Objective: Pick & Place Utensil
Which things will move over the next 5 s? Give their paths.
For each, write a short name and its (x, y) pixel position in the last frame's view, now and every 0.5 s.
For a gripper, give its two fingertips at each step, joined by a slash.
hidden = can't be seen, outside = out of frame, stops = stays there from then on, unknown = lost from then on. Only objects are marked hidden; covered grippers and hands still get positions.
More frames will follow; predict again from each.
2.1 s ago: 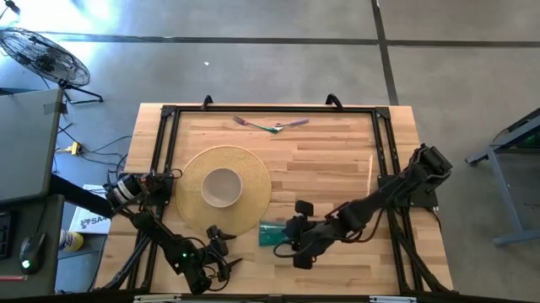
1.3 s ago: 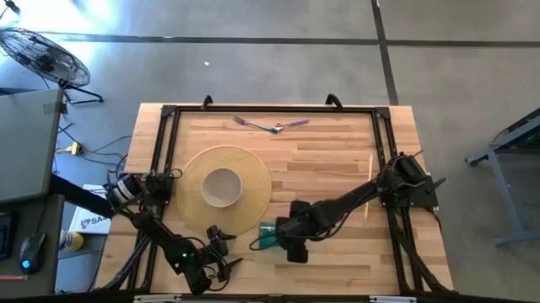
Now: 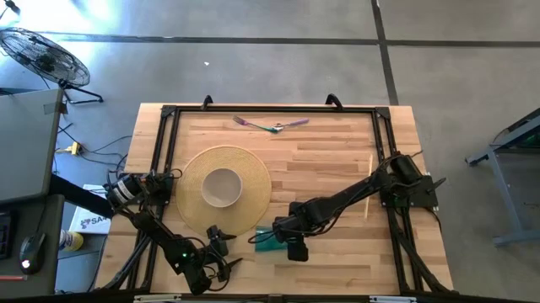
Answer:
robot's left gripper: (237, 237)/(243, 258) (237, 237)/(243, 258) (237, 237)/(243, 258) (237, 237)/(243, 258) (237, 237)/(243, 258) (237, 237)/(243, 258) (237, 236)/(243, 257) (243, 233)/(250, 254) (255, 227)/(261, 248) (259, 221)/(266, 241) (261, 220)/(269, 240)
robot's right gripper: (291, 247)/(291, 230) (291, 247)/(293, 231) (294, 249)/(295, 229) (297, 252)/(298, 232) (292, 252)/(292, 232) (291, 255)/(292, 235) (289, 255)/(290, 235) (288, 251)/(288, 231) (297, 243)/(296, 224) (291, 241)/(289, 221) (286, 240)/(284, 220)

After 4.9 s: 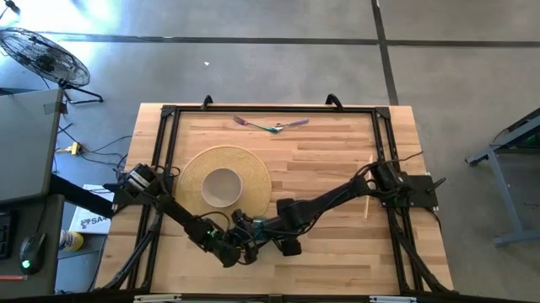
teal plastic cup: (271, 230) (273, 230) (277, 227) (273, 211) (261, 194) (257, 188) (254, 190) (253, 191) (254, 192) stops
robot's left gripper: (261, 220)/(269, 240) (261, 219)/(268, 239) (241, 219)/(249, 240) (232, 225)/(239, 247) (231, 226)/(238, 248) (233, 224)/(240, 246) stops
robot's right gripper: (285, 241)/(283, 221) (287, 239)/(285, 221) (296, 242)/(295, 224) (287, 220)/(289, 201) (269, 203)/(275, 186) (256, 200)/(262, 183) (250, 206)/(254, 190) (250, 208)/(254, 190) (250, 211)/(254, 192) (255, 213)/(259, 192) (254, 212)/(259, 190)

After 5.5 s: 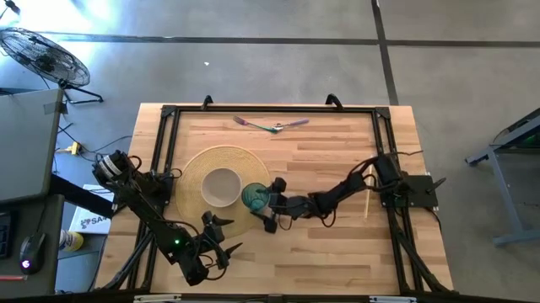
teal plastic cup: (256, 198) (258, 170) (257, 150) (255, 145) (254, 148) (253, 150) stops
robot's right gripper: (250, 212)/(255, 192) (249, 192)/(258, 174) (246, 160)/(257, 144) (247, 156)/(258, 141) (245, 159)/(255, 144) (244, 159)/(254, 144) (243, 162)/(253, 146) (246, 166)/(256, 149) (248, 169)/(259, 154) (261, 175)/(272, 159) (322, 181)/(337, 167)

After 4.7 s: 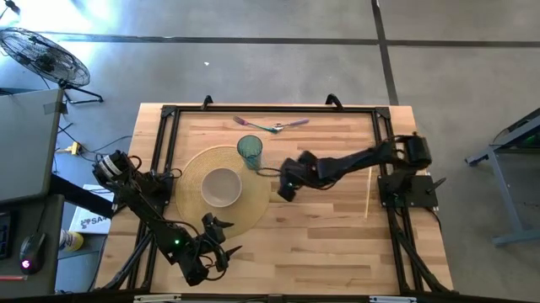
pale yellow straw: (368, 187) (368, 187) (368, 187) (368, 187) (367, 187) (361, 185) (344, 177) (328, 170) (308, 145) (290, 126) (270, 133)
robot's left gripper: (235, 225)/(242, 246) (234, 227)/(241, 248) (233, 231)/(239, 253) (230, 239)/(234, 261) stops
robot's right gripper: (281, 182)/(293, 165) (338, 181)/(355, 170) (352, 175)/(371, 173) (358, 174)/(374, 172) (360, 175)/(372, 175) (362, 174)/(368, 174) (361, 173)/(361, 172) (322, 153)/(322, 153) (295, 134)/(295, 134) (290, 122)/(290, 122) (271, 128)/(271, 128)

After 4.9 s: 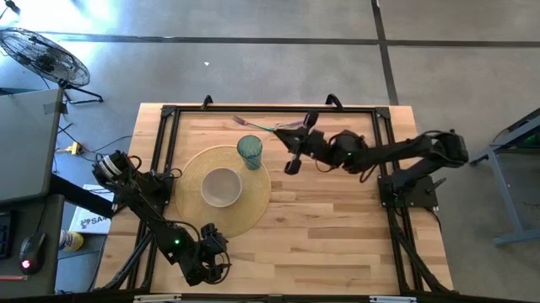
pale yellow straw: (274, 133) (255, 135) (252, 141) (247, 147) (242, 152) stops
robot's right gripper: (273, 130)/(273, 130) (255, 132)/(255, 132) (252, 139)/(254, 134) (264, 141)/(269, 129) (289, 134)/(297, 124) (289, 135)/(297, 129) (289, 123)/(298, 120) (284, 121)/(290, 117) (287, 128)/(290, 125) (285, 121)/(286, 120) (284, 123)/(284, 123)

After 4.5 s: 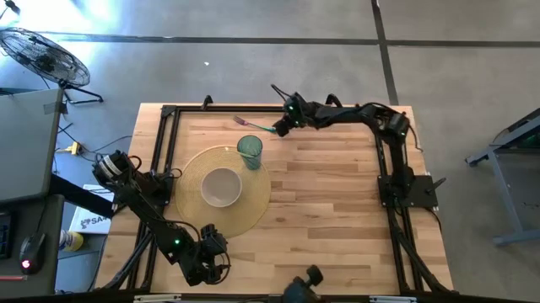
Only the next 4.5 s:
teal plastic cup: (251, 151) (251, 151) (251, 151) (246, 158) (240, 166) (235, 166) (230, 160) (226, 154) (225, 156) (225, 160)
pale yellow straw: (241, 154) (241, 154) (241, 154) (233, 164) (223, 175) (215, 173) (209, 162) (202, 150) (200, 151) (199, 154)
purple-handled spoon: hidden hidden (302, 136) hidden hidden hidden hidden (312, 170) (311, 168) (310, 165)
white bowl: (222, 188) (222, 188) (222, 188) (218, 190) (213, 193) stops
robot's left gripper: (228, 244)/(231, 265) (228, 244)/(231, 265) (232, 244)/(235, 266) (235, 232)/(240, 254) (236, 231)/(240, 253) (234, 227)/(239, 249) (230, 214)/(237, 237) (223, 218)/(228, 242) stops
robot's right gripper: (285, 121)/(286, 120) (284, 123)/(284, 123) (294, 135)/(294, 135) (310, 160)/(310, 160) (309, 179)/(309, 178) (308, 177)/(308, 177) (306, 170)/(306, 169) (316, 167)/(318, 165) (311, 171)/(321, 168) (306, 164)/(318, 165)

